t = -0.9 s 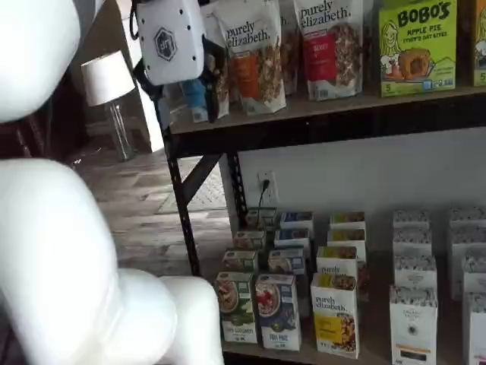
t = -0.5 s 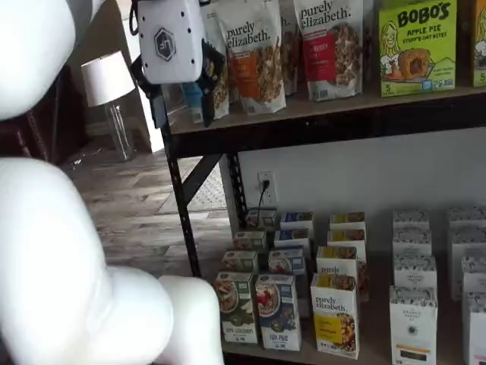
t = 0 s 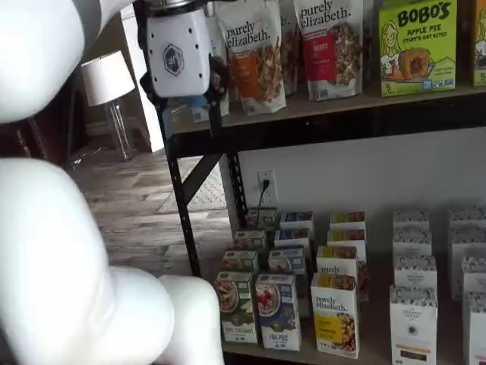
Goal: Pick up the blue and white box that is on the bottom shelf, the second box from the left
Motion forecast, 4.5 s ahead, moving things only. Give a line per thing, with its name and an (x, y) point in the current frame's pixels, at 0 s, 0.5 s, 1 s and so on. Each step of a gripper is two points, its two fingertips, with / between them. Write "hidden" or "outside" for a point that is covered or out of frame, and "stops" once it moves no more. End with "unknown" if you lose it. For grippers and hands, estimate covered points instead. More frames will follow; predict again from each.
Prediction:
gripper: (170, 132)/(213, 131) (185, 159)/(226, 158) (196, 187)/(233, 186) (202, 214)/(237, 214) (207, 237)/(240, 237) (212, 250)/(243, 250) (218, 258)/(249, 257) (223, 264)/(253, 263) (229, 269)/(259, 270) (236, 277)/(265, 277)

